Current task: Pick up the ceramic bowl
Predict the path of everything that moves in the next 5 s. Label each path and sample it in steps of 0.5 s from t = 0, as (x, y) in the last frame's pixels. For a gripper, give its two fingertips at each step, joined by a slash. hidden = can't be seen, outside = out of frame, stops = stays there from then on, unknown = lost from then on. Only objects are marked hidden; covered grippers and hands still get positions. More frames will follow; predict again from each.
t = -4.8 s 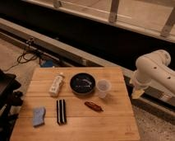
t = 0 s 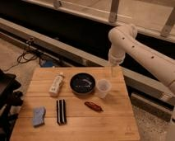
robot gripper: (113, 77)/(106, 69) (108, 78)/(102, 71) (101, 81)/(95, 73) (93, 84)/(89, 76) (86, 87)/(83, 78) (88, 86)/(84, 77) (90, 86)/(85, 77) (89, 87)/(85, 79) (89, 89)/(85, 80) (89, 91)/(85, 82) (89, 92)/(85, 84)

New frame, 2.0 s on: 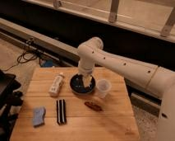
black ceramic bowl: (83, 84) (83, 84) (83, 84) (83, 84) (83, 84) (83, 84) (83, 84) (82, 83) (81, 81) (81, 79) (80, 77)
robot gripper: (86, 87)/(83, 78) (88, 86)/(84, 77) (90, 86)/(85, 77) (89, 87)/(85, 79) (89, 89)/(85, 80) (89, 91)/(85, 82) (89, 92)/(85, 84) (88, 91)/(85, 83) (88, 89)/(84, 81) (87, 86)/(84, 80) (87, 83)/(84, 78)

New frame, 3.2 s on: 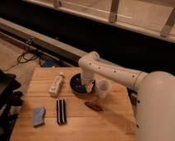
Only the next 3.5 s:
black ceramic bowl: (83, 84) (82, 82) (81, 80) (80, 78) (80, 77) (79, 75) (78, 73) (77, 71)
robot gripper: (89, 93)/(85, 84) (88, 90)/(85, 83) (88, 88)/(84, 81) (87, 85)/(84, 79) (87, 82)/(84, 77) (86, 80)/(84, 75) (86, 77)/(84, 73) (85, 75)/(83, 71)

